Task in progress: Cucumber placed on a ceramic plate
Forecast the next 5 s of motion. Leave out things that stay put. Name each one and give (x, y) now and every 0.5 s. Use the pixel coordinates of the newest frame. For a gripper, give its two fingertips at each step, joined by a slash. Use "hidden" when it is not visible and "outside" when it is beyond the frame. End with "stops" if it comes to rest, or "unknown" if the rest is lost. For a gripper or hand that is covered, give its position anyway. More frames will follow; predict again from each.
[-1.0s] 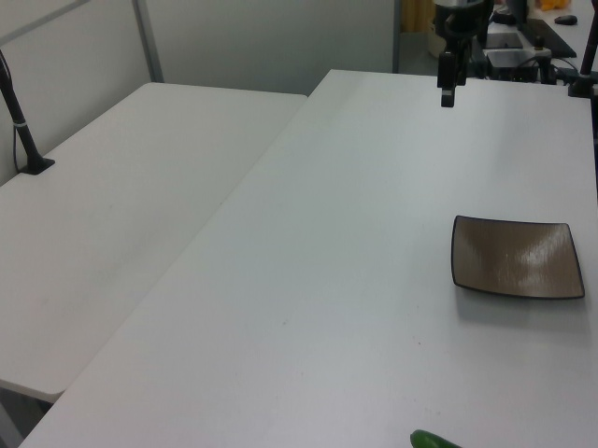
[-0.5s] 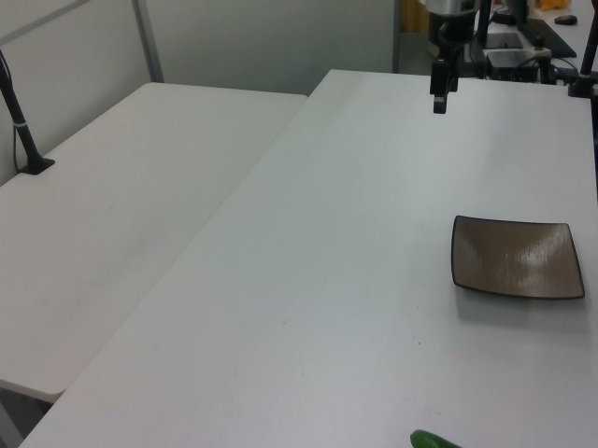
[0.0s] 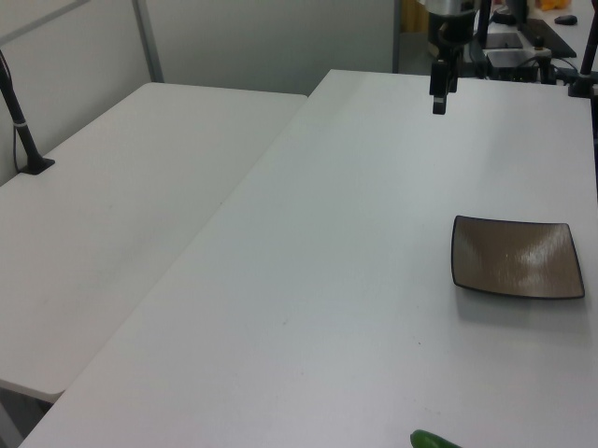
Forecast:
green cucumber: (472, 446) (472, 446) (472, 446) (472, 446) (472, 446) (472, 446) (469, 446) (449, 445) (421, 373) (429, 270) (469, 225)
gripper: (451, 93)/(440, 114) (442, 106)/(433, 125) (441, 145)/(434, 167) (455, 241)/(454, 272) (490, 352)/(485, 399) (486, 422)/outside outside outside (431, 381)/(428, 404) (434, 265)/(434, 284) (477, 217)/(481, 234)

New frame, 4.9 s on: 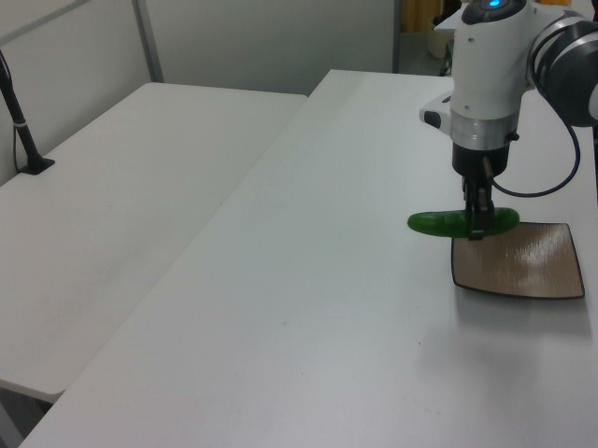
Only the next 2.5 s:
green cucumber: (463, 223) (497, 237) (508, 264) stops
gripper: (472, 220)/(475, 238) (505, 229)/(511, 246) (502, 221)/(515, 255) (477, 185)/(480, 218) (451, 105)/(437, 127) (451, 97)/(433, 113)

